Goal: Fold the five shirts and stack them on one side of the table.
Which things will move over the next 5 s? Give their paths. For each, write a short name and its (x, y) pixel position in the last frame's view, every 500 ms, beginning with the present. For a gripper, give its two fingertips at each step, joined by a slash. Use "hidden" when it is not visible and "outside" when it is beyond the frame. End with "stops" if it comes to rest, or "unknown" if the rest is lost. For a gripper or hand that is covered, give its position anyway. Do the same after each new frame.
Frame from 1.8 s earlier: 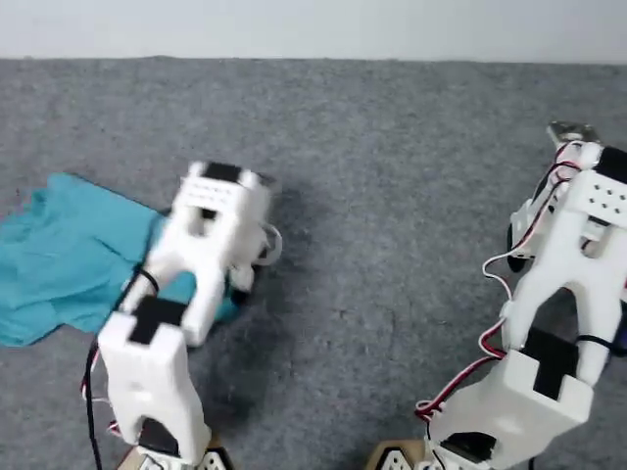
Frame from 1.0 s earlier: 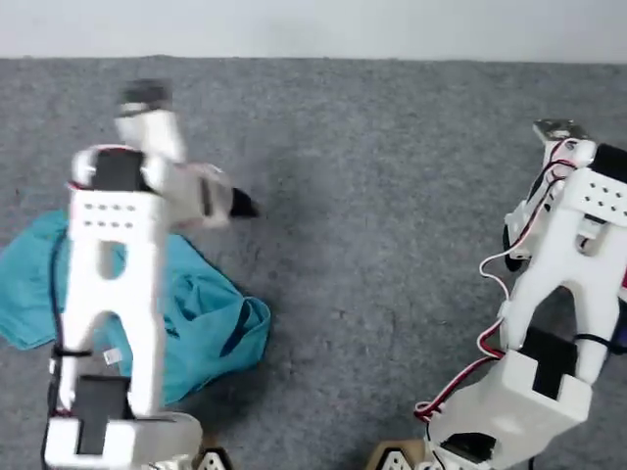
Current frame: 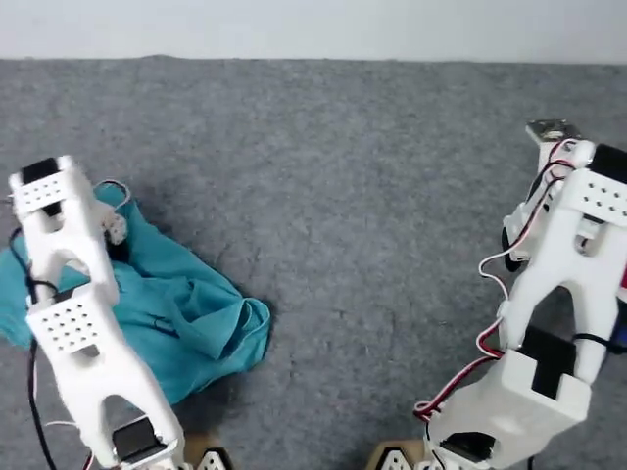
teal printed T-shirt: (132, 299) (211, 286) (339, 305) (343, 303) (341, 299) (339, 297) (338, 296) (355, 261) stops
left gripper: (122, 262)/(112, 264) (253, 212)/(244, 212) (416, 287)/(396, 291) (416, 256)/(339, 265) (336, 192)/(238, 215) (326, 218)/(233, 240) (315, 244)/(227, 265) (315, 251)/(226, 273) (312, 263)/(224, 284) (310, 276)/(222, 297) (310, 276)/(222, 297)
right gripper: (513, 271)/(529, 263) (529, 278)/(544, 271) (546, 287)/(560, 279) (502, 266)/(518, 256) (432, 231)/(451, 221) (418, 224)/(433, 216) (404, 217)/(415, 211) (428, 169)/(438, 164) (424, 181)/(435, 175) (412, 208)/(426, 200) (416, 207)/(429, 200)

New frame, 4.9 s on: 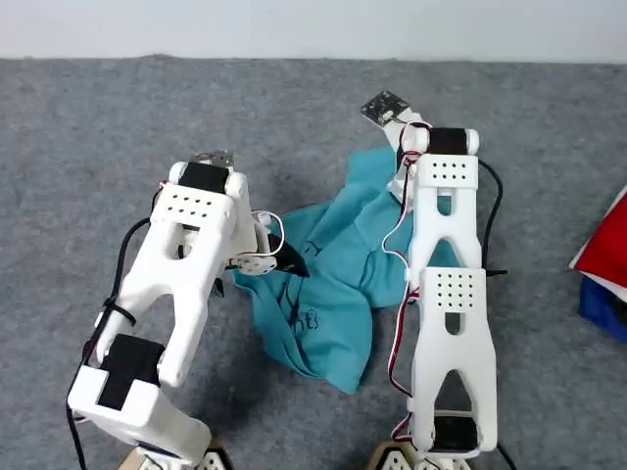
teal printed T-shirt: (357, 258) (360, 262) (359, 265) (357, 267) (357, 267) (358, 271) (360, 282) (361, 288) (362, 288) (360, 284) (349, 269)
left gripper: (310, 276)/(222, 297) (310, 276)/(222, 297) (307, 288)/(220, 308) (305, 298)/(218, 317) (305, 298)/(218, 317) (304, 293)/(218, 313) (303, 283)/(216, 304) (300, 268)/(218, 286) (294, 247)/(225, 258) (271, 225)/(243, 228) (255, 193)/(218, 198)
right gripper: (412, 209)/(426, 201) (430, 203)/(442, 196) (433, 218)/(454, 207) (419, 238)/(445, 224) (410, 225)/(426, 218) (425, 238)/(438, 231) (456, 276)/(468, 269) (479, 297)/(494, 288) (491, 294)/(513, 280) (488, 327)/(511, 312) (478, 343)/(504, 326)

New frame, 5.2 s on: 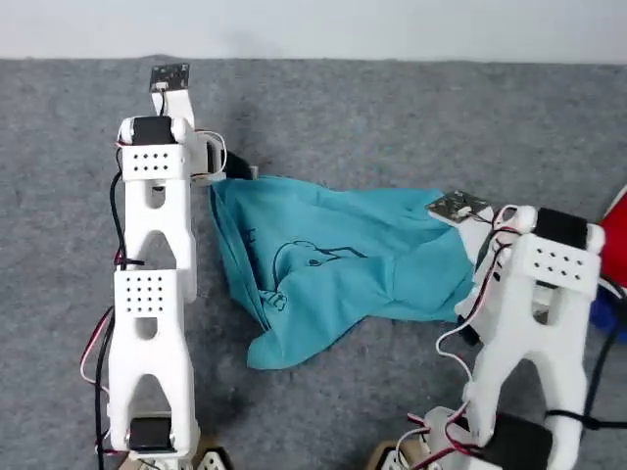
teal printed T-shirt: (343, 260) (343, 260) (343, 260) (343, 262) (348, 278) (351, 287) (351, 288) (350, 288) (338, 287) (331, 287) (330, 287)
left gripper: (252, 177)/(196, 186) (256, 215)/(191, 221) (261, 253)/(187, 256) (262, 263)/(186, 264) (266, 295)/(193, 296) (277, 336)/(206, 330) (273, 318)/(206, 312) (242, 289)/(210, 288) (198, 278)/(187, 278) (213, 269)/(154, 275) (215, 266)/(137, 270)
right gripper: (472, 344)/(500, 326) (451, 320)/(480, 302) (429, 296)/(460, 279) (433, 295)/(449, 286) (450, 354)/(462, 347) (465, 360)/(476, 353) (470, 345)/(481, 338) (470, 345)/(481, 338) (468, 345)/(479, 338) (467, 316)/(482, 306) (464, 279)/(482, 269)

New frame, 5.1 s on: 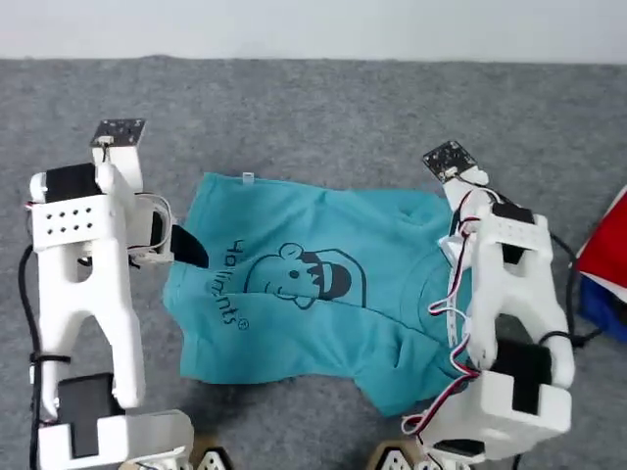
teal printed T-shirt: (329, 287) (349, 289) (348, 289) (347, 289) (347, 289) (347, 289) (347, 289) (347, 290) (342, 293) stops
left gripper: (208, 266)/(135, 268) (199, 266)/(130, 269) (199, 266)/(130, 269) (199, 266)/(130, 269) (200, 272)/(132, 275) (201, 280)/(134, 282) (203, 287)/(136, 289) stops
right gripper: (463, 273)/(481, 263) (506, 285)/(520, 277) (477, 254)/(493, 245) (448, 224)/(465, 213) (440, 217)/(457, 207) (437, 217)/(454, 207) (435, 216)/(452, 208) (440, 231)/(455, 223) (436, 262)/(449, 253) (423, 276)/(439, 266) (415, 259)/(433, 249)

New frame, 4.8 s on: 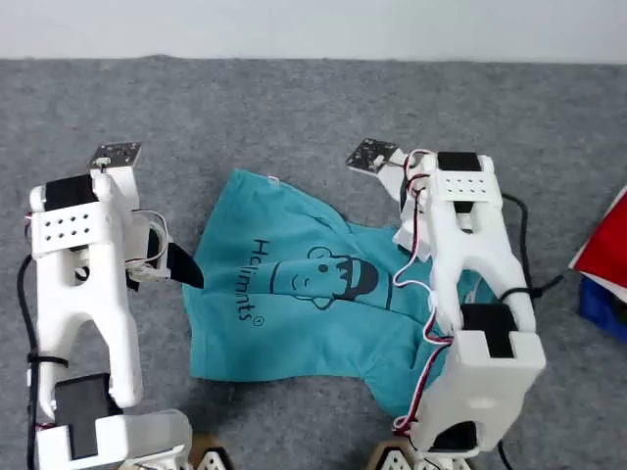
teal printed T-shirt: (338, 296) (338, 296) (338, 296) (338, 296) (338, 297) (338, 297) (338, 297) (340, 294) (342, 292) (349, 277) (349, 278)
left gripper: (204, 288)/(137, 291) (204, 288)/(137, 291) (204, 288)/(137, 291) (204, 288)/(137, 291) (204, 288)/(137, 291) (204, 288)/(137, 291) (204, 288)/(137, 291) (204, 288)/(137, 291) (204, 288)/(137, 291) (204, 288)/(137, 291) (208, 257)/(136, 263)
right gripper: (411, 261)/(431, 250) (419, 256)/(435, 247) (425, 256)/(439, 247) (428, 259)/(443, 250) (432, 263)/(447, 253) (430, 246)/(455, 231) (415, 268)/(443, 249) (419, 254)/(440, 241) (429, 229)/(441, 222) (441, 175)/(453, 168) (437, 195)/(458, 183)

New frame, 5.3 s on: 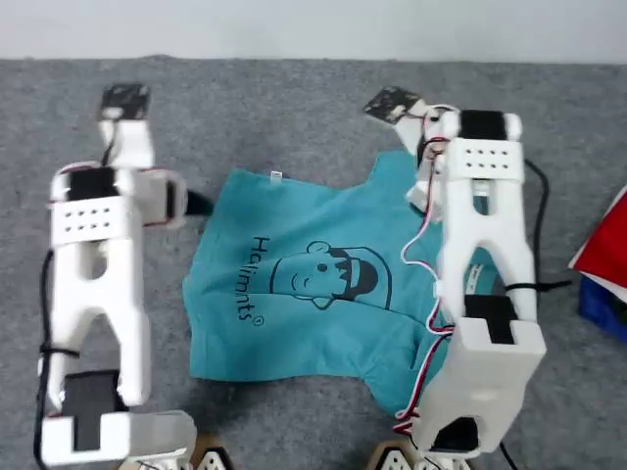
teal printed T-shirt: (349, 278) (348, 277) (347, 276) (341, 272) (335, 269) (334, 269) (333, 269) (333, 269) (333, 269) (332, 264) (331, 258)
left gripper: (215, 211)/(135, 221) (235, 205)/(168, 206) (255, 199)/(200, 191) (236, 185)/(207, 180) (222, 171)/(182, 176) (233, 206)/(173, 208) (247, 270)/(181, 260) (247, 348)/(184, 331) (246, 367)/(187, 353) (222, 346)/(183, 337) (193, 318)/(178, 315)
right gripper: (426, 222)/(457, 205) (440, 232)/(466, 216) (455, 241)/(474, 228) (460, 247)/(478, 234) (438, 281)/(463, 266) (419, 335)/(450, 316) (413, 387)/(446, 367) (403, 378)/(436, 357) (401, 375)/(428, 356) (410, 364)/(430, 350) (421, 349)/(434, 341)

